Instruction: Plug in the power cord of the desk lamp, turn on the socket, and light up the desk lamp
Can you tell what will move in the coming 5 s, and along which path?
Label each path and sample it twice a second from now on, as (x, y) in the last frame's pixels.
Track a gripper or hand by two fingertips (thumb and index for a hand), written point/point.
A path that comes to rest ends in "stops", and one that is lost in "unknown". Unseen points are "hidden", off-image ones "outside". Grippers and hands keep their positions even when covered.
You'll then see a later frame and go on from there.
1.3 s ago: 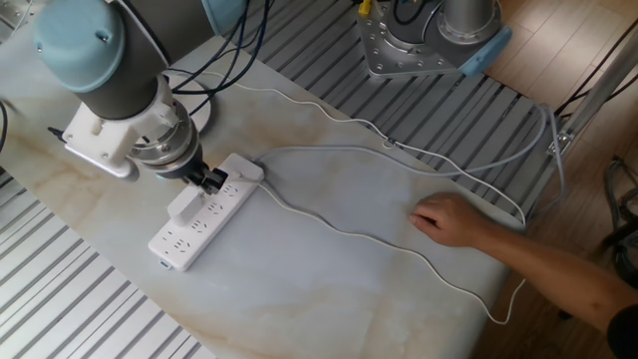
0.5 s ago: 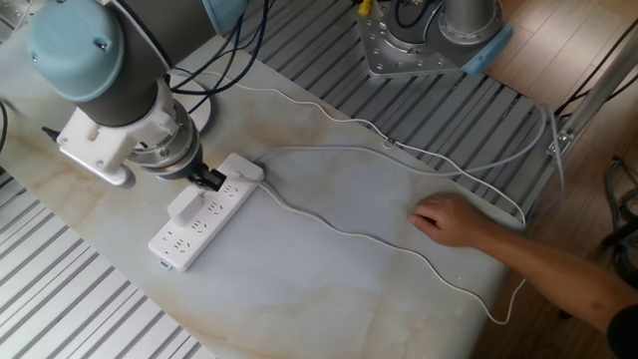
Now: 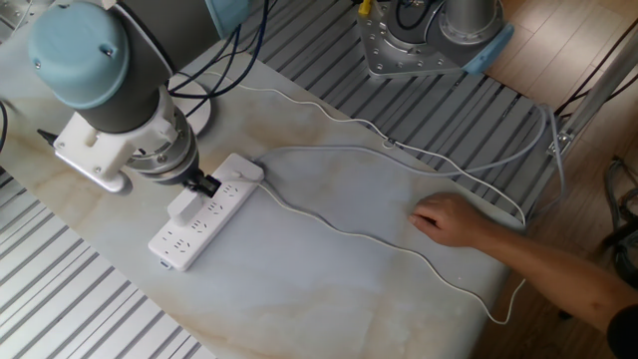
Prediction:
white lamp power cord: (375, 237) (375, 237) (375, 237) (375, 237) (372, 243) (334, 267) (310, 279) (301, 281) stops
human hand: (410, 218)/(415, 210) (409, 218)/(414, 210) (409, 218)/(414, 210) (409, 218)/(414, 210) (405, 257)/(402, 247) (384, 307)/(375, 299) (371, 330)/(358, 322) (370, 337)/(356, 330) (371, 341)/(355, 336) stops
gripper: (194, 185)/(193, 185) (184, 195)/(184, 195) (180, 200)/(180, 199) (179, 203)/(179, 203) (184, 195)/(184, 194) (197, 186)/(197, 185) (229, 182)/(229, 182) (236, 166)/(235, 166) (235, 162)/(235, 161) (236, 167)/(235, 166) (234, 169)/(234, 169)

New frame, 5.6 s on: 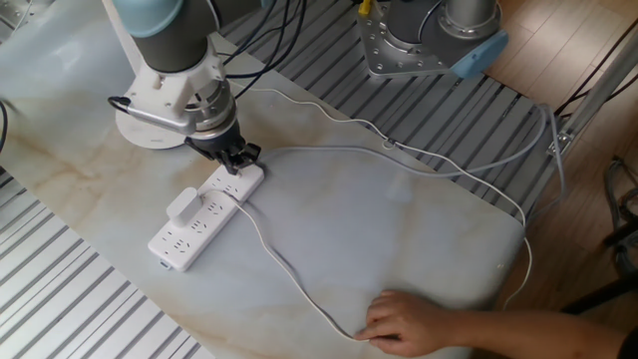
gripper: (234, 170)/(234, 170) (236, 173)/(235, 173) (236, 175)/(235, 175) (236, 176)/(235, 176) (236, 173)/(236, 173) (227, 167)/(227, 167) (196, 152)/(196, 152) (149, 142)/(149, 142) (132, 134)/(131, 134) (141, 125)/(140, 125) (155, 121)/(155, 121)

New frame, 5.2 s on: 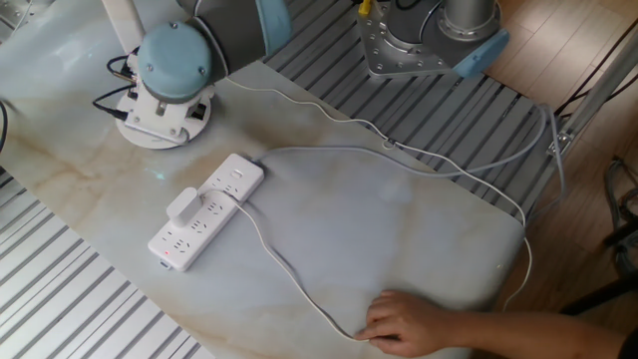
gripper: (167, 111)/(166, 111) (169, 102)/(168, 102) (149, 119)/(148, 118) (136, 124)/(136, 124) (133, 122)/(132, 122) (131, 124)/(130, 124) (131, 125)/(131, 125) (133, 127)/(133, 126) (137, 126)/(137, 126) (144, 128)/(144, 127) (149, 128)/(149, 128)

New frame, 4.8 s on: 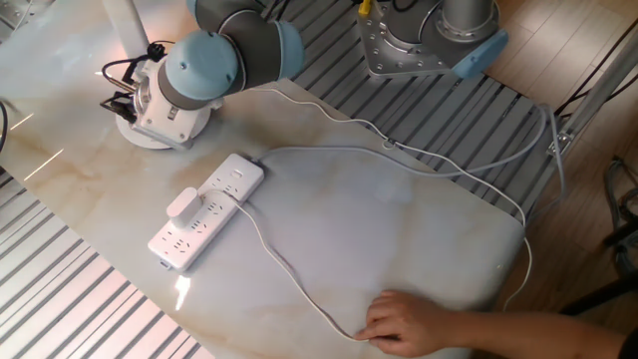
gripper: (147, 128)/(147, 128) (152, 128)/(152, 128) (162, 128)/(162, 128) (174, 129)/(174, 129) (185, 130)/(185, 130) (192, 132)/(192, 132) (182, 128)/(182, 128) (173, 125)/(173, 124) (167, 125)/(166, 125) (167, 126)/(167, 126) (179, 126)/(178, 126)

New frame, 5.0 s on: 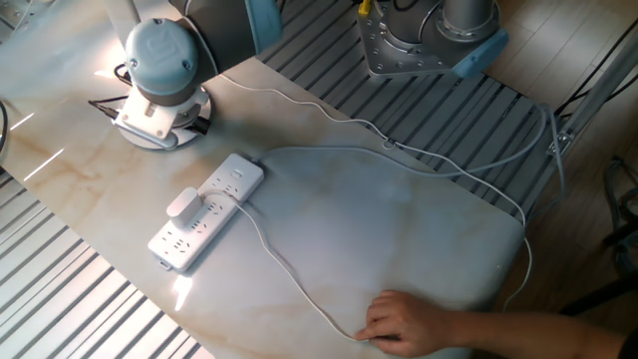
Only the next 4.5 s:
gripper: (178, 126)/(178, 126) (185, 128)/(185, 128) (188, 128)/(187, 128) (193, 123)/(192, 123) (214, 125)/(214, 124) (221, 135)/(220, 134) (206, 163)/(205, 162) (239, 144)/(238, 144) (274, 151)/(274, 151) (265, 175)/(264, 175)

